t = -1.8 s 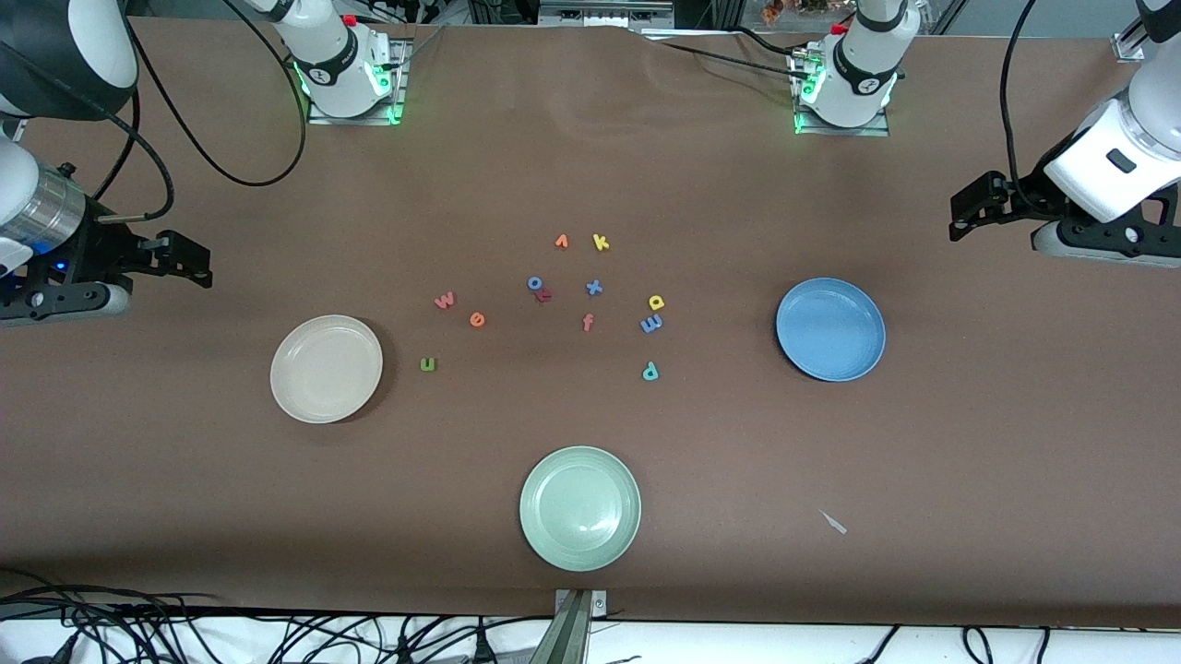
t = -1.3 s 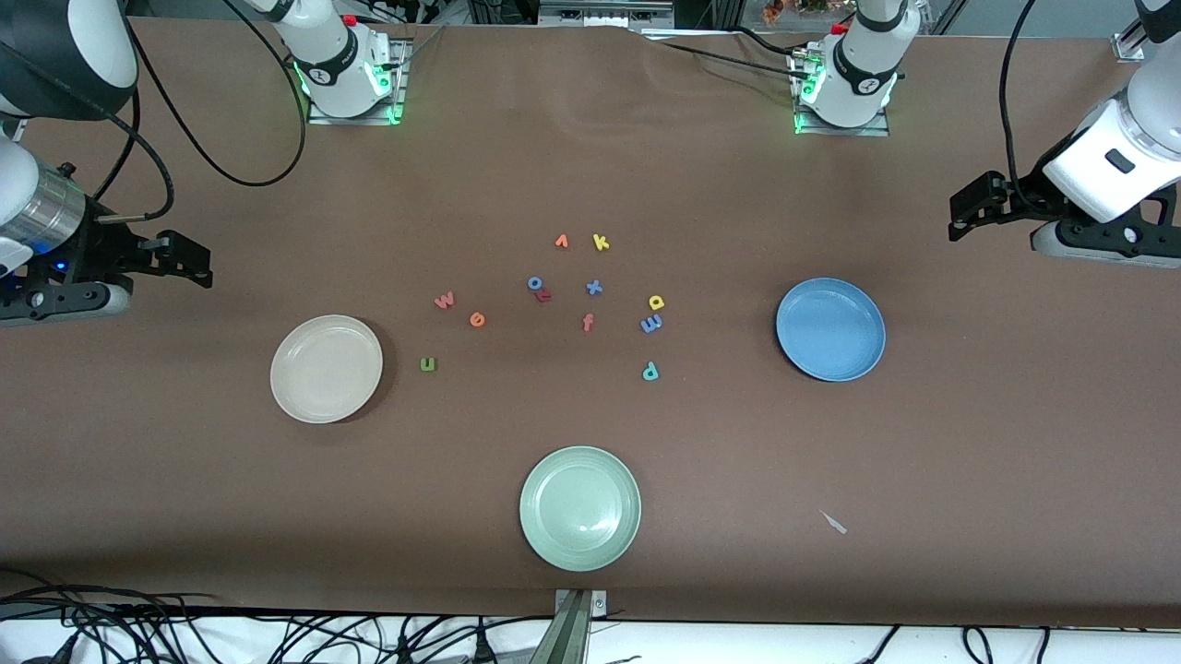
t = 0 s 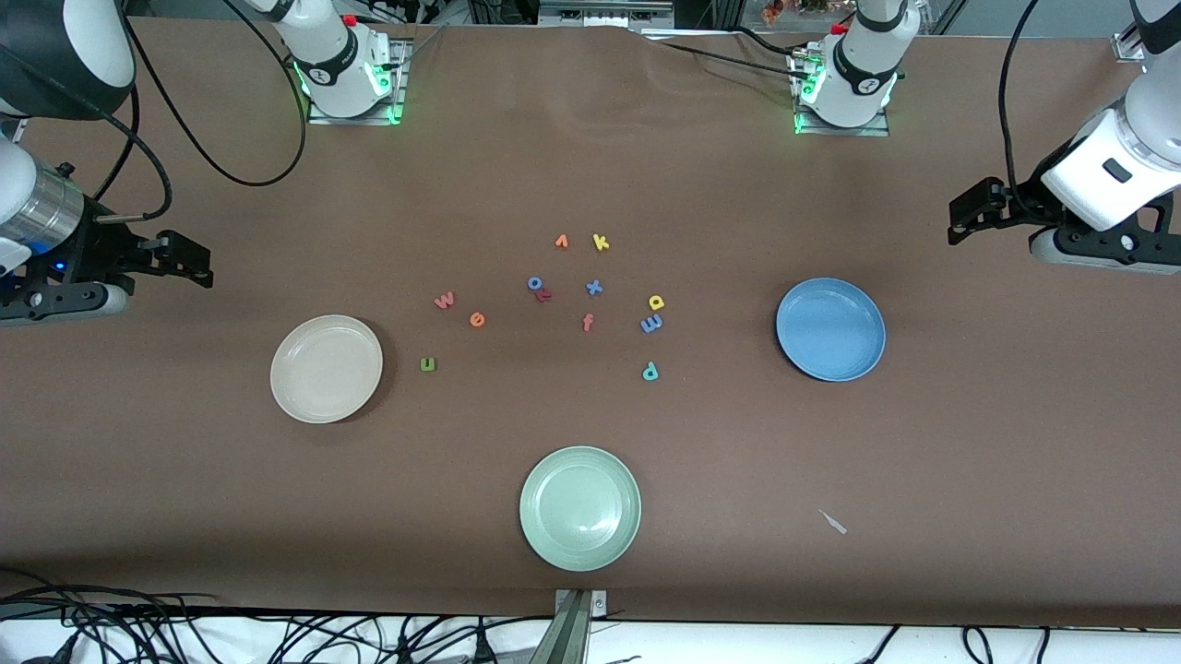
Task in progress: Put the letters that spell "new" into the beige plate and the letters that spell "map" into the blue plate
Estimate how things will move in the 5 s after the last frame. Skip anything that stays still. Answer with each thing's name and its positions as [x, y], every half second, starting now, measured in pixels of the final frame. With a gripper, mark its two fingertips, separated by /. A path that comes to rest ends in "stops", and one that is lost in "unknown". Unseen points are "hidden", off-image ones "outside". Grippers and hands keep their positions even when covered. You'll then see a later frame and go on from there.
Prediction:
robot's left gripper: [951, 238]/[1025, 246] [932, 242]/[1004, 252] [797, 263]/[858, 283] [701, 304]/[751, 329] [645, 322]/[689, 350] [611, 315]/[645, 349] [632, 308]/[662, 343] [639, 314]/[657, 335] [644, 320]/[653, 330] [708, 347]/[719, 356] [802, 339]/[815, 347]
robot's right gripper: [136, 288]/[208, 281] [126, 288]/[197, 282] [134, 285]/[204, 279] [196, 307]/[262, 296] [291, 360]/[350, 352] [363, 385]/[415, 380] [389, 377]/[437, 374] [400, 366]/[446, 365] [405, 363]/[445, 362] [418, 364]/[440, 363] [419, 360]/[432, 360]

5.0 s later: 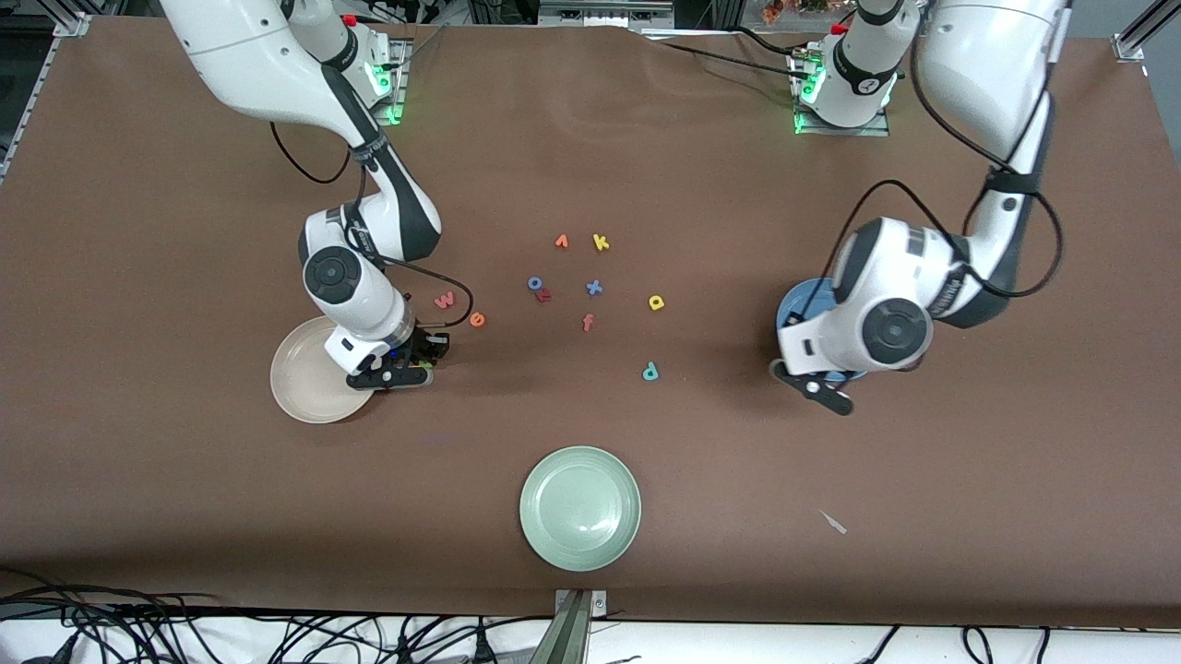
green letter n: [423, 361] [344, 351] [339, 342] [351, 343] hidden hidden [351, 343] stops
pink-red letter w: [445, 301] [445, 301] [445, 301] [445, 301] [445, 301] [445, 301] [445, 301] [442, 302] [440, 303] [399, 316] [339, 333]
robot's left gripper: [806, 339]/[819, 347] [841, 334]/[854, 341] [796, 327]/[829, 346] [715, 342]/[766, 353] [667, 378]/[714, 370] [626, 375]/[668, 364] [637, 371]/[652, 367] [645, 376]/[659, 373] [683, 386]/[697, 383] [708, 389]/[723, 388] [744, 382]/[759, 383]
robot's right gripper: [418, 360]/[431, 359] [336, 353]/[350, 350] [325, 340]/[342, 337] [348, 335]/[382, 332] [399, 315]/[434, 316] [420, 298]/[453, 303] [426, 298]/[458, 303] [432, 300]/[455, 304] [436, 301]/[454, 303] [405, 309]/[425, 310] [307, 340]/[329, 337]

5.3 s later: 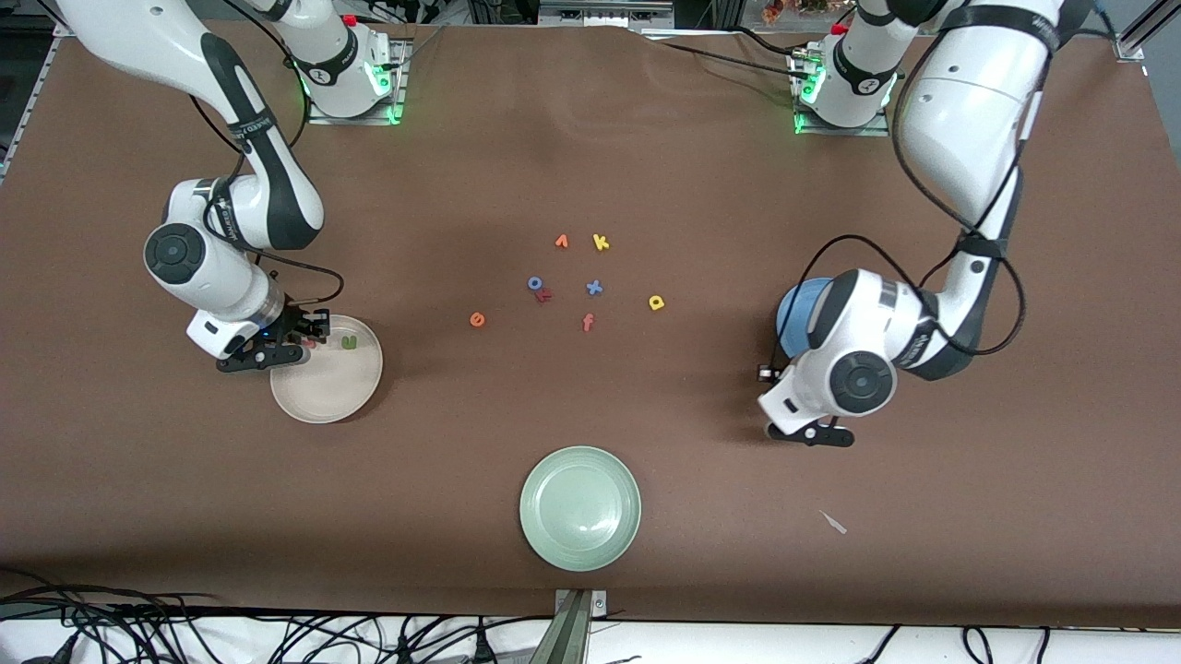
orange letter e: [478, 319] [478, 319] [478, 319] hidden hidden [474, 321] [409, 333] [346, 348] [325, 360] stops
robot's left gripper: [775, 375]/[790, 376] [813, 331]/[828, 334] [795, 325]/[824, 331] [770, 328]/[819, 341] [738, 316]/[787, 328] [667, 302]/[714, 309] [639, 302]/[681, 306] [639, 299]/[672, 302] [648, 302]/[663, 303] [690, 315]/[705, 317] [782, 326]/[798, 330]
robot's right gripper: [300, 342]/[322, 339] [327, 339]/[363, 337] [412, 330]/[446, 336] [460, 319]/[492, 327] [460, 313]/[489, 321] [469, 316]/[484, 320] [424, 327]/[439, 329] [297, 345]/[313, 343] [301, 351]/[324, 348] [273, 361]/[327, 354] [211, 337]/[275, 330]

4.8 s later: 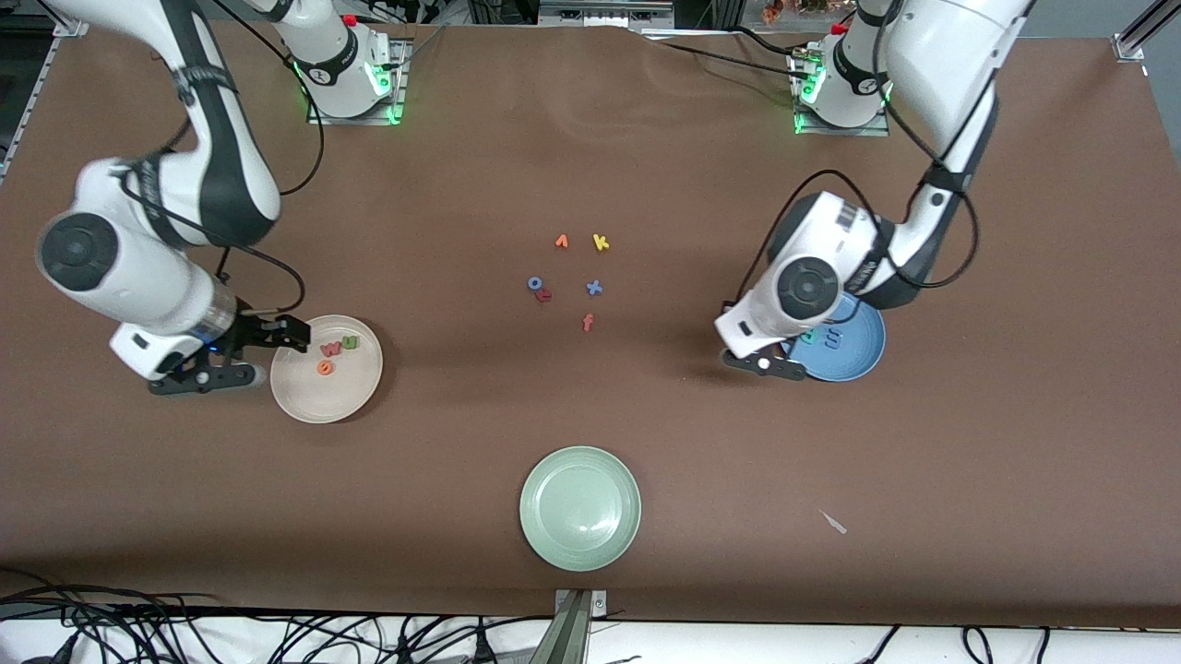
robot's left gripper: [744, 322]/[760, 325] [818, 330]/[834, 334] [821, 314]/[836, 320] [817, 302]/[845, 311] [851, 318]/[910, 336] [902, 304]/[973, 322] [972, 266]/[1049, 279] [966, 242]/[1041, 255] [960, 239]/[1034, 252] [955, 242]/[1027, 255] [953, 245]/[1025, 259]
robot's right gripper: [243, 353]/[302, 347] [172, 306]/[240, 301] [139, 284]/[211, 280] [134, 274]/[206, 271] [121, 272]/[195, 268] [122, 273]/[196, 269] [122, 273]/[196, 270] [123, 273]/[196, 269] stops

